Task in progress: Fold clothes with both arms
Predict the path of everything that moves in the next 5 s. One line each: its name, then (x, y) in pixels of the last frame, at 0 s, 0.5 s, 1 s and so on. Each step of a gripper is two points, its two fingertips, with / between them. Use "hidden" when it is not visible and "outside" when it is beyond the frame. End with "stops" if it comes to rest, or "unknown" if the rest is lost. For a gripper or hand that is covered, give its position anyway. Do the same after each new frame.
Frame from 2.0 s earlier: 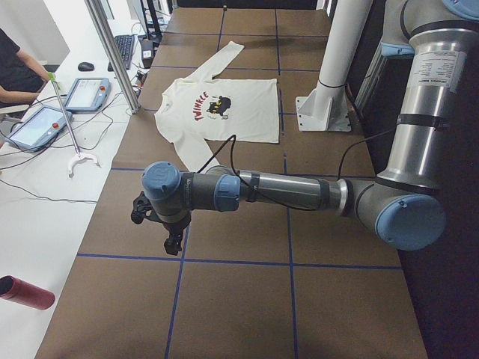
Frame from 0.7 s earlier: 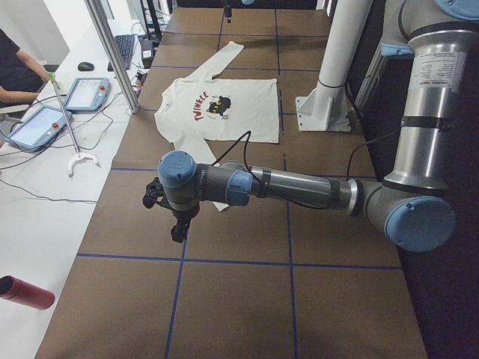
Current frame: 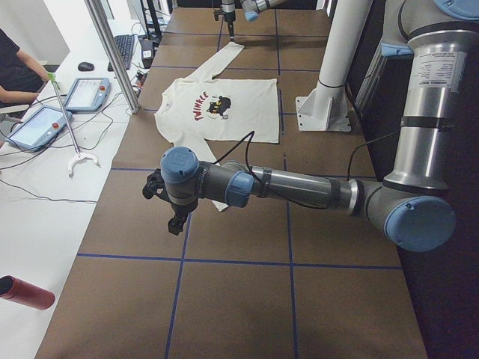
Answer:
robot's left gripper: (181, 230)/(194, 206) (180, 230)/(194, 206) (180, 229)/(194, 205) (180, 228)/(194, 204) (180, 228)/(194, 204) (180, 221)/(193, 198) (183, 205)/(195, 182) (200, 193)/(209, 173) (210, 207)/(215, 189) (215, 208)/(218, 195) (218, 211)/(221, 200)
robot's right gripper: (233, 42)/(232, 37) (231, 45)/(230, 41) (232, 45)/(232, 44) (221, 47)/(221, 47) (203, 77)/(203, 77) (202, 113)/(202, 113) (213, 127)/(214, 126) (205, 110)/(212, 105) (196, 75)/(204, 72) (198, 70)/(205, 68) (200, 69)/(206, 67)

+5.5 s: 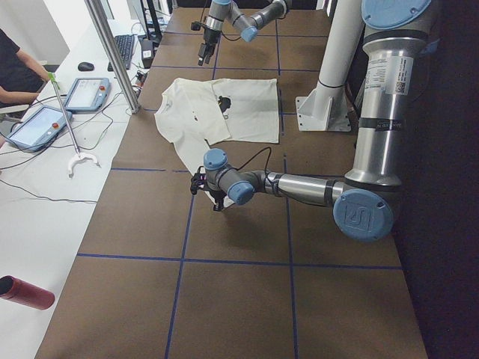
cream long-sleeved shirt: (214, 122) (214, 119) (215, 116) (216, 112) stops
robot's left gripper: (221, 210)/(222, 205) (225, 188)/(225, 188) (220, 116)/(220, 116) (214, 76)/(214, 76) (222, 72)/(222, 71) (218, 73)/(218, 71) (215, 70)/(214, 61) (205, 84)/(205, 73) (203, 90)/(204, 79) stops
robot's right gripper: (200, 67)/(206, 65) (200, 57)/(207, 56) (201, 37)/(207, 37) (208, 23)/(213, 23) (212, 19)/(216, 19) (212, 18)/(216, 18) (217, 29)/(223, 29) (241, 62)/(247, 60) (262, 80)/(267, 76) (272, 82)/(277, 77) (273, 83)/(277, 78)

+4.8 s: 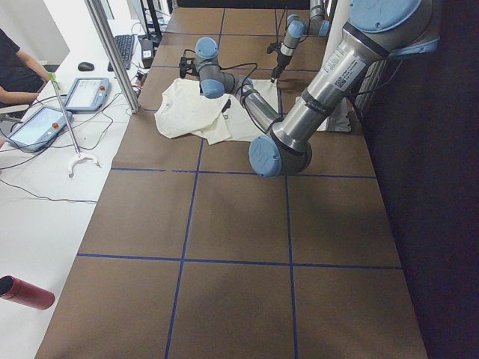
robot's left gripper: (203, 94)/(203, 82) (203, 94)/(203, 82) (204, 93)/(204, 82) (229, 112)/(227, 101) (262, 127)/(258, 117) (274, 137)/(270, 128) (276, 142)/(273, 134) (278, 144)/(275, 136) (279, 145)/(277, 138) (279, 144)/(278, 140) (279, 138)/(279, 137)

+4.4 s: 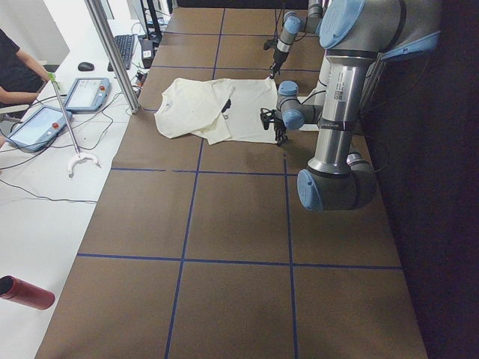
cream long-sleeved shirt: (216, 110) (220, 109) (223, 109) (226, 109) (220, 109) (212, 110) (205, 111) (202, 112) (199, 113) stops
robot's left gripper: (280, 145)/(277, 140) (279, 140)/(279, 139) (283, 131)/(283, 131) (291, 117)/(290, 117) (255, 114)/(255, 114) (221, 117)/(220, 117) (193, 131)/(193, 130) (183, 133)/(183, 133) (175, 133)/(175, 133) (174, 135)/(174, 135) (176, 138)/(176, 138)
robot's right gripper: (271, 79)/(272, 79) (271, 79)/(271, 78) (273, 74)/(274, 73) (279, 69)/(280, 69) (258, 67)/(258, 67) (224, 69)/(224, 68) (204, 74)/(204, 73) (194, 76)/(195, 76) (191, 76)/(191, 76) stops

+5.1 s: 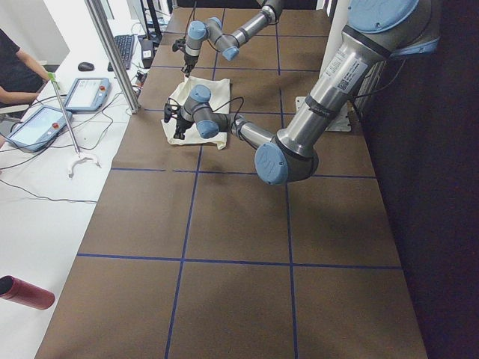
cream long-sleeved shirt: (197, 113) (197, 113) (197, 113) (197, 113) (197, 113) (197, 113) (198, 113) (200, 112) (209, 109) (232, 98) (241, 97)
robot's left gripper: (176, 139)/(176, 138) (177, 139)/(177, 136) (177, 138)/(177, 136) (177, 138)/(177, 135) (177, 138)/(177, 136) (178, 138)/(178, 135) (177, 137)/(178, 134) (178, 137)/(178, 133) (181, 136)/(181, 132) (184, 133)/(184, 129) (202, 121)/(202, 117)
robot's right gripper: (187, 78)/(188, 77) (185, 80)/(185, 80) (182, 78)/(186, 74) (193, 79)/(200, 72) (213, 84)/(220, 78) (218, 84)/(223, 80) (224, 83)/(224, 83) (230, 80)/(230, 80) (245, 79)/(245, 79) (274, 78)/(274, 78) (296, 77)/(297, 77)

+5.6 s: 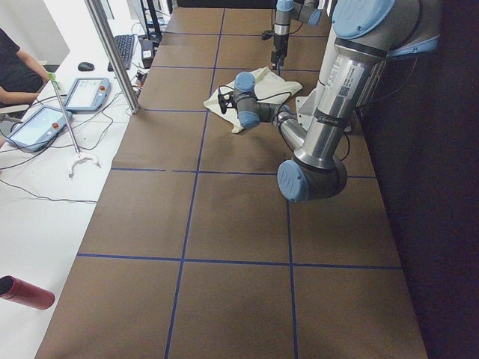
cream long-sleeved shirt: (252, 96) (252, 96) (251, 96) (248, 97) (232, 107) (222, 112) (218, 114) (215, 115) stops
robot's left gripper: (239, 118)/(238, 111) (247, 125)/(245, 118) (244, 130)/(242, 124) (236, 128)/(235, 128) (202, 127)/(202, 126) (168, 123)/(168, 122) (183, 125)/(183, 118) (186, 126)/(186, 119) stops
robot's right gripper: (275, 70)/(281, 66) (262, 64)/(269, 61) (260, 64)/(267, 61) (261, 64)/(268, 61) (258, 68)/(265, 65) (252, 71)/(259, 69) (252, 92)/(257, 86) (252, 103)/(254, 93) (250, 98)/(250, 87) (251, 94)/(252, 84) (252, 100)/(258, 95)

